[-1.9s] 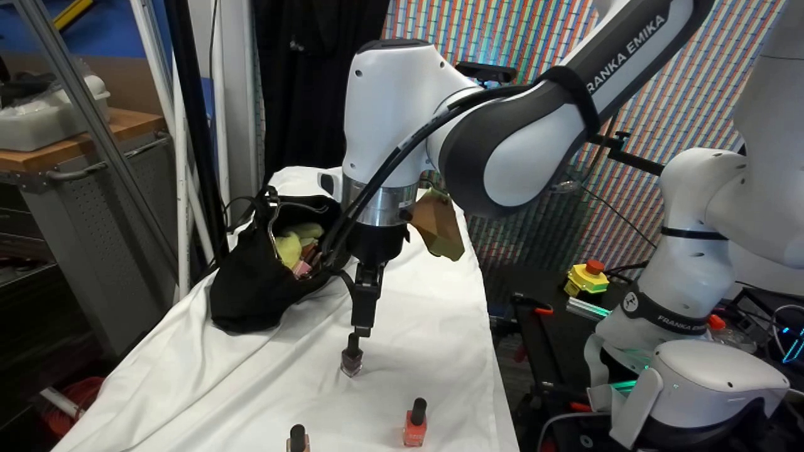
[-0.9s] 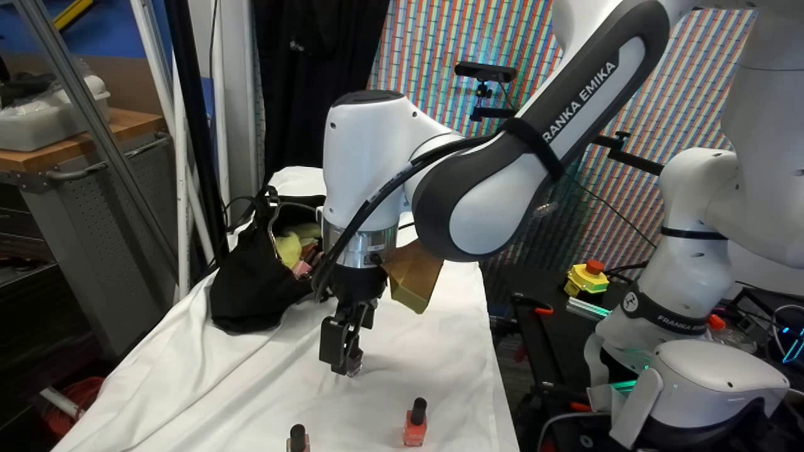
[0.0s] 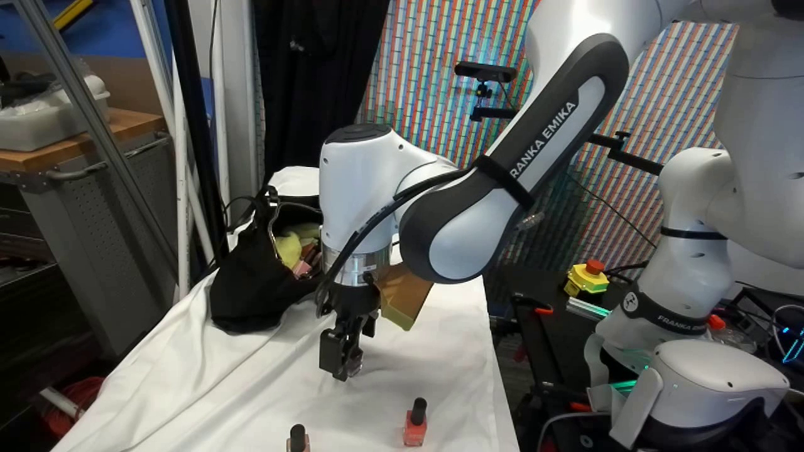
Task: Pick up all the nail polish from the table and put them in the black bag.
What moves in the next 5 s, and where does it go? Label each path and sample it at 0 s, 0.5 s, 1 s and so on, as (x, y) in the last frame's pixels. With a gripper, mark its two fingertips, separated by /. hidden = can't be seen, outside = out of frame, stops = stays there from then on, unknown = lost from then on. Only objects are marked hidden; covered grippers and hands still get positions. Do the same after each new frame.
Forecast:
dark purple nail polish bottle: (352, 357) (352, 357) (352, 357) (352, 357) (352, 357) (352, 356) (355, 351) (353, 319) (342, 265) (325, 233) (308, 236)
gripper: (367, 334)/(341, 375) (363, 339)/(338, 379) (360, 339)/(335, 378) (357, 336)/(334, 375) (356, 341)/(337, 377) (353, 353)/(343, 371) (357, 351)/(349, 370) (355, 316)/(347, 334) (343, 262)/(334, 279) (324, 229)/(314, 244) (307, 231)/(297, 246)

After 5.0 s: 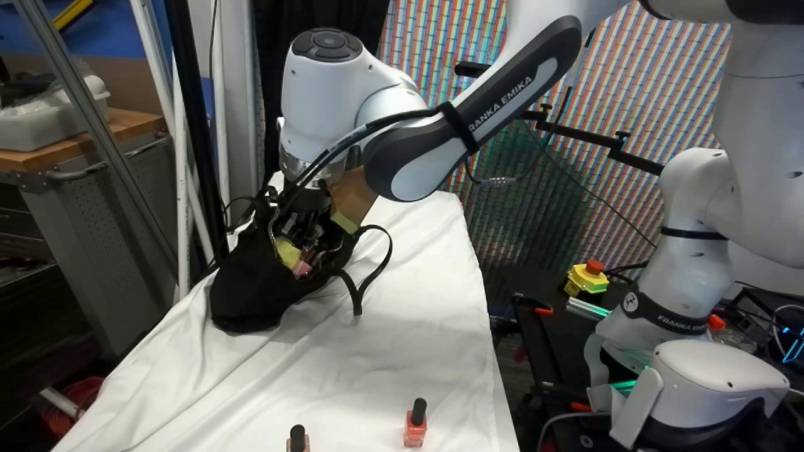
dark purple nail polish bottle: (308, 236) hidden hidden hidden (309, 252) stops
gripper: (307, 231)/(297, 246) (306, 234)/(288, 257) (314, 231)/(290, 265) (343, 235)/(323, 271) (387, 252)/(380, 292) (418, 283)/(424, 327) (427, 317)/(440, 370) (420, 344)/(437, 405) (405, 362)/(418, 422) (398, 365)/(408, 422) (396, 375)/(407, 431)

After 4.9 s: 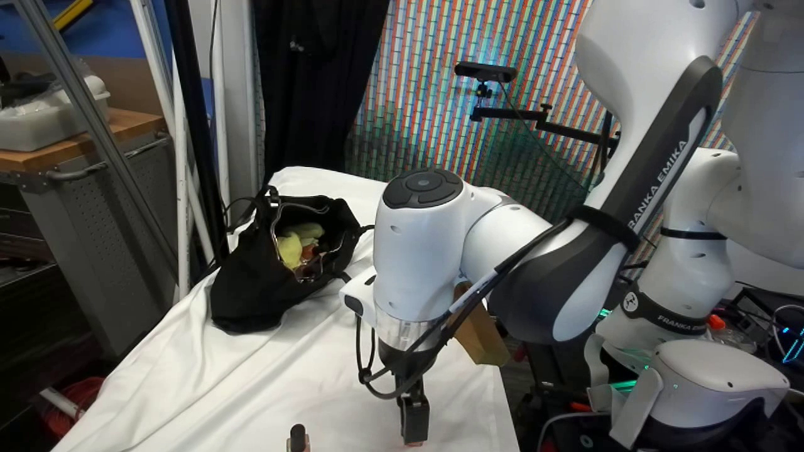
red nail polish bottle: (416, 424) (416, 424) (416, 424) (416, 424) (416, 424) (416, 424) (416, 424) (416, 424) (416, 419) (417, 414) (418, 408)
gripper: (397, 373)/(407, 430) (396, 380)/(407, 437) (396, 380)/(408, 438) (397, 380)/(409, 438) (399, 375)/(411, 433) (404, 379)/(417, 437) (404, 390)/(418, 448) (400, 392)/(413, 451) (399, 392)/(410, 448) (403, 408)/(408, 435) (405, 403)/(410, 427)

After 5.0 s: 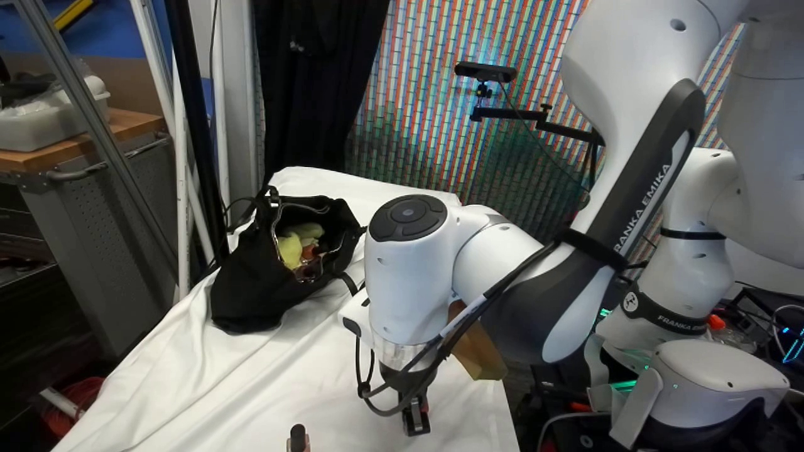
red nail polish bottle: (418, 408) (413, 389) (389, 338) (365, 269) (340, 235) (320, 222) (314, 246) (313, 255) stops
gripper: (405, 403)/(410, 427) (402, 387)/(407, 410) (380, 339)/(382, 360) (357, 270)/(357, 287) (332, 220)/(329, 236) (315, 217)/(311, 231) (310, 218)/(303, 239) (315, 213)/(305, 247) (345, 221)/(341, 256) (379, 234)/(380, 270) (401, 276)/(411, 316)

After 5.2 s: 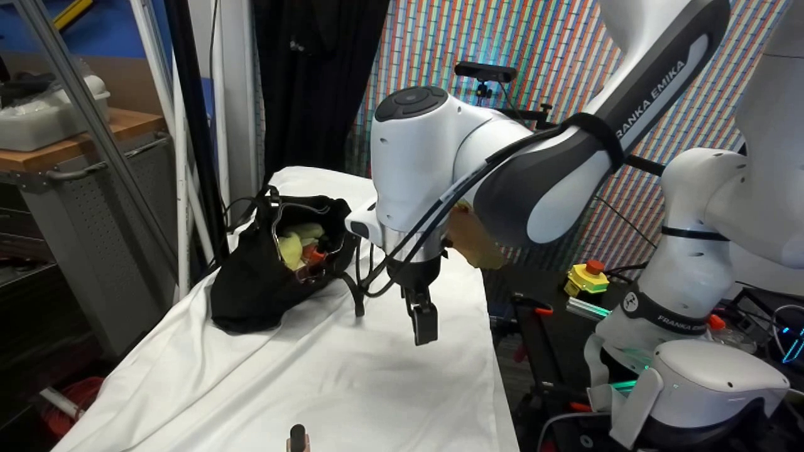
gripper: (406, 295)/(420, 338) (399, 337)/(422, 387) (366, 362)/(388, 418) (329, 381)/(349, 442) (302, 392)/outside (286, 402)/outside (284, 404)/outside (285, 408)/outside (284, 407)/outside (288, 418)/outside (296, 442)/outside

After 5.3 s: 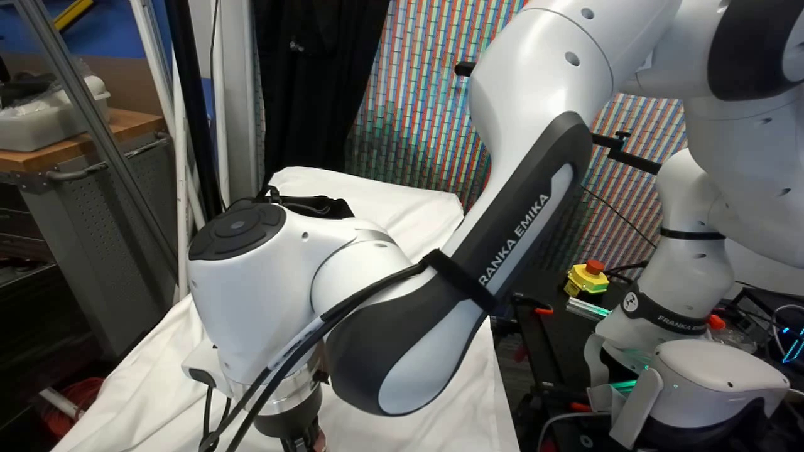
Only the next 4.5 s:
pink nail polish bottle: (312, 438) (320, 403) (327, 364) (319, 297) (313, 245) (310, 243) (301, 259) (295, 265) stops
gripper: (299, 441)/outside (321, 417)/(331, 442) (317, 365)/(326, 387) (313, 296)/(320, 315) (299, 244)/(300, 261) (295, 228)/(295, 244) (293, 229)/(291, 251) (295, 221)/(292, 256) (316, 228)/(317, 264) (350, 241)/(357, 280)

